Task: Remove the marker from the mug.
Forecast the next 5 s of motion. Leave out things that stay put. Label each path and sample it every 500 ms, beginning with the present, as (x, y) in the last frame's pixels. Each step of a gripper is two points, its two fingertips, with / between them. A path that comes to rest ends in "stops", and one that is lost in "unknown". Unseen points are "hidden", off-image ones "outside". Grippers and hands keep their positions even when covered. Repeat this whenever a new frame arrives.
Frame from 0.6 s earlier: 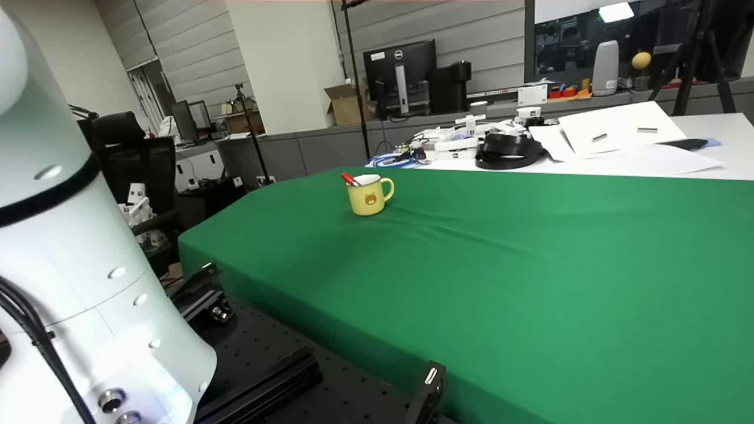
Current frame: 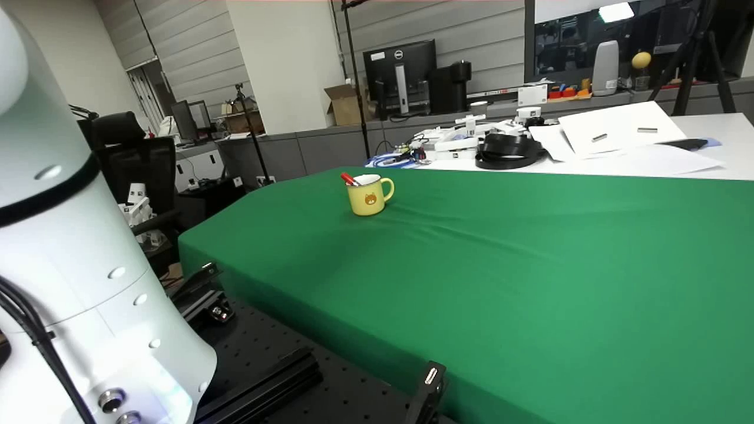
black two-finger gripper: outside outside outside (341, 63)/(384, 40) (324, 101)/(357, 73) (322, 113)/(355, 85) (322, 116)/(355, 88) (324, 140)/(355, 115) (329, 163)/(356, 140) (328, 175)/(353, 155) (330, 184)/(353, 165)

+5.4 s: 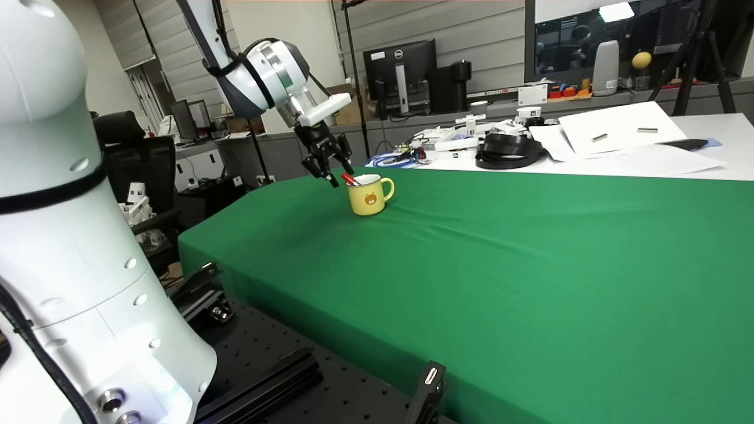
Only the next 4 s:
red and grey marker: (360, 191) (360, 189) (360, 183) (361, 169) (361, 156) (366, 171) (372, 203) (369, 225) (366, 241)
black two-finger gripper: (336, 186)/(352, 173) (342, 181)/(348, 176) (342, 173)/(348, 167) (341, 161)/(347, 155) (340, 149)/(346, 143) (344, 164)/(350, 158) (349, 195)/(356, 187) (345, 214)/(355, 206) (342, 228)/(355, 219)

